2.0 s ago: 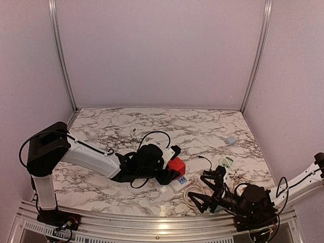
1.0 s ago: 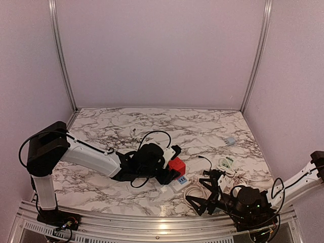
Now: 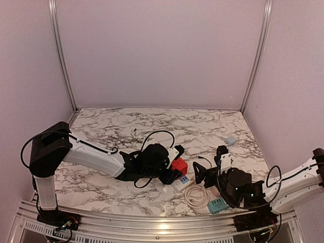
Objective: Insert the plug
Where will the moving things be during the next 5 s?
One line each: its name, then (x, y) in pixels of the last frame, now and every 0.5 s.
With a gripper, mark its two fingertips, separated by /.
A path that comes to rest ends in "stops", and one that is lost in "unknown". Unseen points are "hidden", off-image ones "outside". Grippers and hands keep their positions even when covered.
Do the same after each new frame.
red cube adapter: (178, 168) (174, 172) (173, 171) (174, 171) stops
robot's left gripper: (170, 168)/(178, 177) (151, 180)/(162, 196) (126, 179)/(140, 194) (124, 183)/(138, 198) (117, 186)/(130, 201) (119, 190)/(133, 206) stops
robot's right gripper: (194, 163)/(214, 158) (179, 160)/(199, 152) (164, 168)/(184, 160) (157, 170)/(175, 161) (162, 158)/(183, 151) (166, 168)/(187, 161) (180, 153)/(202, 149) (173, 159)/(195, 156) (189, 149)/(212, 148) (217, 151)/(237, 154) (212, 150)/(231, 153)

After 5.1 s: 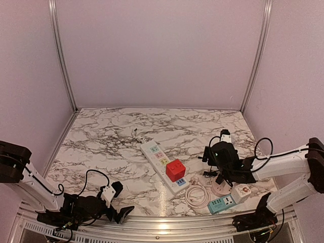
teal power strip: (227, 202) (227, 202) (227, 202) (227, 202) (227, 202) (226, 202) (225, 200) (230, 200) (234, 193) (228, 177) (220, 159)
white cube adapter: (241, 193) (241, 193) (241, 193) (241, 193) (241, 193) (240, 191) (236, 186) (242, 188) (242, 181) hidden hidden
round pink socket with chargers: (222, 187) (222, 187) (222, 187) (222, 187) (222, 187) (221, 187) (216, 183) (216, 182) (215, 180) (214, 178) (213, 176)
robot's right gripper: (207, 148)/(227, 151) (202, 152)/(222, 152) (213, 159)/(233, 160) (217, 147)/(237, 150) (213, 153)/(228, 154) (213, 149)/(214, 149) (204, 139)/(205, 138) (215, 123)/(217, 123) (211, 112)/(212, 112) (193, 97)/(195, 97) (193, 98)/(194, 98)

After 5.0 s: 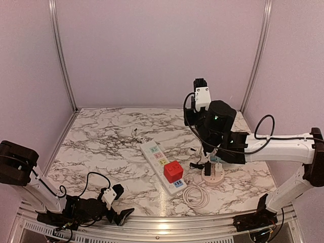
teal power strip: (220, 157) (228, 161) (197, 157) (197, 157) (198, 155) (199, 155) (197, 158) (192, 163) (192, 166) (192, 170) (189, 184)
white cube adapter: hidden hidden (185, 164) (188, 166) (191, 164) (195, 162) (193, 166) (189, 172) (188, 173) (186, 173) (179, 178)
robot's left gripper: (120, 193)/(134, 210) (121, 193)/(134, 210) (121, 193)/(135, 209) (122, 193)/(135, 210) (127, 193)/(141, 209) (126, 193)/(140, 209) (122, 194)/(135, 211) (127, 195)/(137, 215) (132, 188)/(143, 209) (136, 183)/(148, 204) (152, 176)/(167, 199)
robot's right gripper: (192, 98)/(194, 98) (182, 114)/(183, 114) (175, 102)/(176, 101) (174, 103)/(176, 102) (172, 108)/(174, 107) (173, 110)/(174, 109) (170, 112)/(171, 111) (161, 111)/(162, 110) (177, 92)/(179, 92) (181, 87)/(183, 86) (173, 74)/(174, 73)

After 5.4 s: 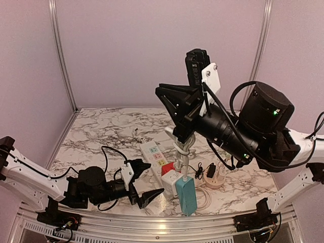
teal power strip: (186, 196) (189, 197) (187, 201) (185, 201) (178, 195) (164, 182) (119, 142) (104, 151) (109, 157) (108, 163) (108, 164)
white cube adapter: (173, 182) (174, 184) (172, 188) (170, 189) (163, 185) (150, 176) (107, 144) (98, 146) (107, 144) (109, 148) (109, 148)
robot's left gripper: (151, 166)/(163, 190) (157, 171)/(161, 198) (169, 170)/(167, 195) (175, 181)/(168, 202) (174, 184)/(167, 196) (142, 158)/(144, 168) (97, 145)/(108, 147) (88, 144)/(99, 144) (104, 136)/(114, 135) (102, 146)/(115, 145) (107, 138)/(125, 140)
robot's right gripper: (157, 89)/(158, 88) (153, 94)/(154, 93) (148, 100)/(150, 98) (147, 102)/(149, 100) (153, 97)/(155, 95) (168, 82)/(197, 62) (221, 58)/(237, 50) (242, 54)/(251, 50) (251, 53)/(257, 50) (250, 54)/(259, 53) (238, 64)/(264, 69)

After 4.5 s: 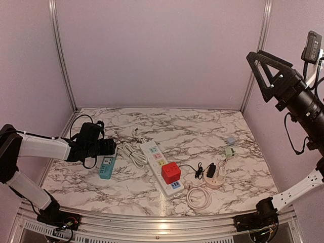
robot's left gripper: (102, 146)/(115, 145) (107, 138)/(125, 140) (126, 159)/(146, 168) (125, 171)/(143, 182) (125, 171)/(143, 182) (124, 173)/(142, 184) (120, 172)/(138, 182) (113, 171)/(129, 181) (108, 170)/(123, 179) stops
robot's right gripper: (250, 54)/(259, 53) (238, 64)/(264, 69) (217, 92)/(239, 94) (224, 126)/(240, 129) (223, 130)/(237, 135) (224, 135)/(236, 140) (228, 133)/(231, 135) (219, 115)/(221, 116) (219, 133)/(230, 135) (221, 135)/(231, 138) (223, 136)/(228, 137)

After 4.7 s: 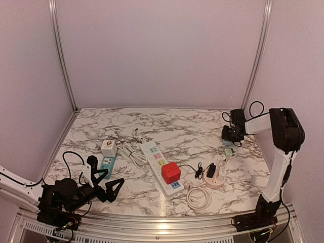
light blue charger plug: (227, 142) (218, 133) (169, 123) (151, 165) (142, 182) (142, 185) (142, 184) (140, 179) (132, 175) (126, 172) (141, 185)
robot's left gripper: (108, 171)/(123, 180) (107, 171)/(122, 181) (109, 172)/(121, 183) (123, 183)/(137, 201) (127, 178)/(144, 194) (135, 176)/(151, 193) (139, 176)/(150, 189) (140, 180)/(143, 184) (130, 174)/(133, 178) (126, 176)/(129, 181) (141, 189)/(143, 195)
robot's right gripper: (223, 136)/(228, 137) (215, 123)/(221, 124) (163, 117)/(170, 115) (142, 163)/(148, 158) (133, 175)/(138, 169) (133, 179)/(138, 172) (133, 178)/(138, 171) (134, 174)/(139, 168) (131, 189)/(141, 169) (144, 197)/(147, 167) (150, 208)/(148, 183)

